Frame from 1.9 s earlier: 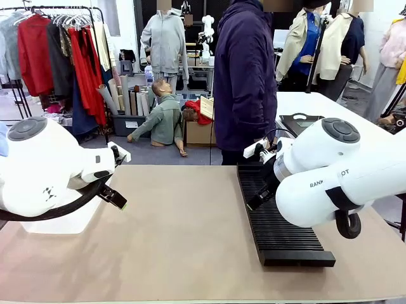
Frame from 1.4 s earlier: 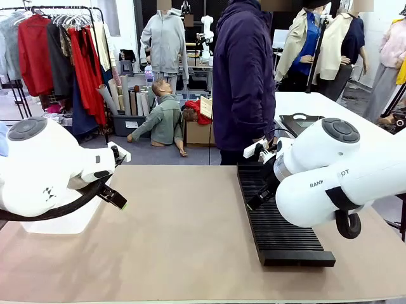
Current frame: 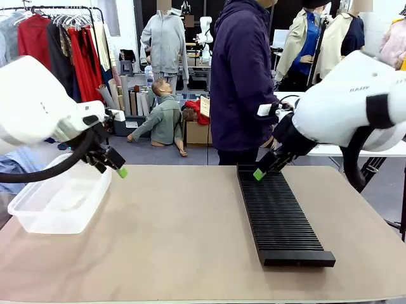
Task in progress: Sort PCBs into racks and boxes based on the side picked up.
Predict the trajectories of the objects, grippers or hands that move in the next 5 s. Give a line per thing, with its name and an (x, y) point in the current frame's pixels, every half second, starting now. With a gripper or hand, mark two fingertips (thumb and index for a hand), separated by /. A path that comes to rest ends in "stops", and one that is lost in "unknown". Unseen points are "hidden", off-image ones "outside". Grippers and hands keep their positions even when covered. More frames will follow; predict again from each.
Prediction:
black tray: hidden (300, 120) (286, 117) (245, 130) (199, 147) (178, 152) (183, 153) (185, 152) (181, 152) (178, 155) (179, 157)
large green circuit board: hidden hidden (280, 121) (226, 133) (177, 148) (158, 152) (164, 146) (172, 143) (179, 142) (180, 148) (181, 151)
small green circuit board: hidden hidden (291, 114) (260, 129) (218, 146) (200, 152) (204, 153) (206, 153) (202, 152) (200, 155) (201, 157)
hand on the left: outside outside (274, 123)/(269, 128) (206, 125)/(200, 132) (172, 135)/(158, 140) (171, 147)/(142, 151) (166, 143)/(152, 143) (173, 137)/(169, 135) (179, 134)/(184, 131) (181, 138)/(186, 136) (181, 141)/(186, 138)
hand on the right: outside outside (283, 107)/(290, 106) (261, 122)/(269, 122) (227, 138)/(238, 141) (212, 143)/(223, 148) (216, 144)/(228, 150) (217, 144)/(229, 150) (214, 143)/(225, 150) (212, 146)/(223, 152) (213, 148)/(224, 155)
robot's left gripper: (125, 174)/(106, 170) (115, 157)/(103, 163) (96, 136)/(92, 151) (73, 125)/(73, 145) (62, 126)/(64, 146) stops
robot's right gripper: (277, 169)/(257, 176) (281, 162)/(265, 157) (295, 147)/(291, 133) (312, 138)/(318, 119) (320, 138)/(329, 119) (319, 140)/(328, 121) (319, 140)/(328, 121) (319, 140)/(328, 121) (319, 140)/(328, 121) (319, 140)/(328, 121) (308, 149)/(315, 130)

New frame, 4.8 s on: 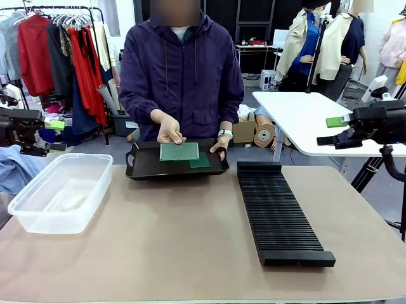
black tray: (177, 160) (181, 156) (184, 155) stops
large green circuit board: (180, 151) (183, 151) (185, 151) (186, 150) (187, 149) (189, 150) stops
small green circuit board: (199, 160) (203, 156) (206, 156) stops
hand on the left: (180, 142)/(185, 139) (184, 141)/(189, 139) (186, 142)/(191, 139) (187, 140)/(192, 137) (188, 139)/(193, 136) (189, 140)/(194, 137) (190, 141)/(194, 138) (190, 141)/(193, 138) (189, 141)/(193, 137) stops
hand on the right: (211, 151)/(222, 158) (215, 147)/(226, 154) (218, 147)/(229, 154) (220, 147)/(230, 153) (221, 146)/(231, 153) (221, 147)/(231, 153) (221, 147)/(232, 153) outside outside outside outside
robot's right gripper: (317, 141)/(326, 123) (294, 156)/(299, 137) (271, 158)/(275, 139) (249, 162)/(252, 144) (231, 161)/(233, 144) (217, 158)/(216, 143) (203, 155)/(201, 140) (199, 155)/(196, 140) (196, 153)/(193, 144) (192, 147)/(192, 145) (190, 146)/(190, 145)

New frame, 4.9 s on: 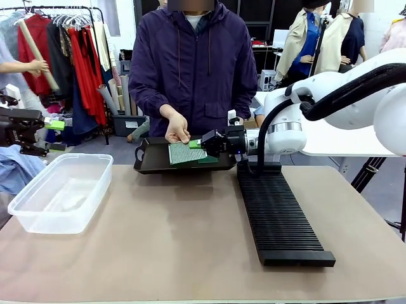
large green circuit board: (188, 153) (188, 154) (188, 155) (188, 154) (188, 154) (188, 154) (193, 145) (214, 132) (235, 135) (254, 141) (267, 148)
hand on the left: (187, 142)/(190, 137) (187, 143)/(189, 138) (187, 143)/(189, 139) (172, 142)/(172, 146) (143, 152)/(137, 154) (135, 154)/(128, 154) (133, 151)/(126, 152) (137, 151)/(127, 150) (140, 150)/(129, 149) stops
robot's right gripper: (190, 145)/(190, 145) (190, 148)/(189, 147) (190, 147)/(190, 147) (190, 147)/(190, 147) (190, 147)/(190, 147) (190, 147)/(190, 147) (193, 142)/(193, 142) (216, 125)/(216, 124) (244, 122)/(244, 122) (262, 133)/(263, 133) (271, 142)/(271, 142)

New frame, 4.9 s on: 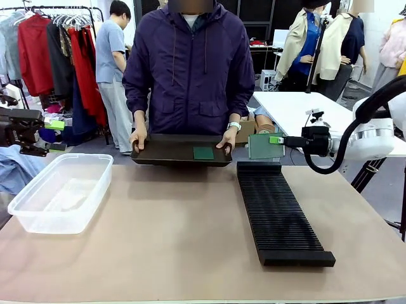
large green circuit board: (266, 146) (269, 156) (271, 166) (271, 172) (271, 177) stops
small green circuit board: (204, 153) (202, 154) (200, 155) stops
hand on the right: (217, 147)/(228, 152) (203, 145)/(216, 151) (189, 144)/(203, 154) (190, 149)/(199, 156) (193, 151)/(208, 156) (193, 151)/(207, 155) (200, 149)/(211, 153) (197, 148)/(208, 151) stops
robot's right gripper: (270, 140)/(270, 140) (275, 151)/(275, 151) (276, 160)/(276, 160) (276, 166)/(276, 167) (277, 172)/(277, 172) stops

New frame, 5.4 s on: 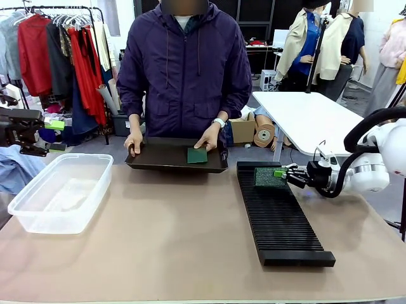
robot's right gripper: (275, 173)/(275, 173) (275, 173)/(275, 173) (275, 173)/(275, 173) (275, 173)/(275, 174) (275, 174)/(275, 174) (274, 175)/(274, 175) (274, 175)/(274, 176) (274, 172)/(277, 178) (275, 170)/(281, 181) stops

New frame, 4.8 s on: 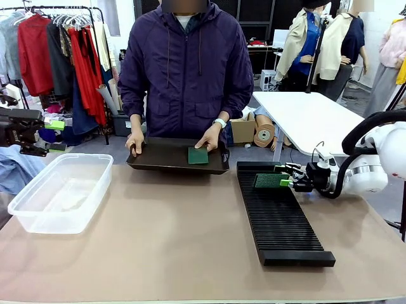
small green circuit board: (198, 155) (199, 156) (199, 156) (196, 149) (193, 143) (189, 134) (184, 131) (175, 135) (174, 138) (172, 143) (170, 143)
hand on the right: (195, 148)/(207, 151) (195, 148)/(207, 151) (195, 148)/(207, 151) (193, 140)/(205, 144) (190, 133)/(202, 137) (186, 124)/(200, 130) (182, 121)/(195, 127) (172, 125)/(187, 130) (171, 127)/(186, 133) (170, 130)/(185, 137) (168, 129)/(183, 136)
robot's right gripper: (276, 169)/(282, 182) (276, 169)/(282, 182) (276, 169)/(282, 182) (276, 167)/(282, 179) (276, 157)/(283, 167) (278, 152)/(287, 152) (283, 156)/(287, 141) (287, 155)/(293, 132) stops

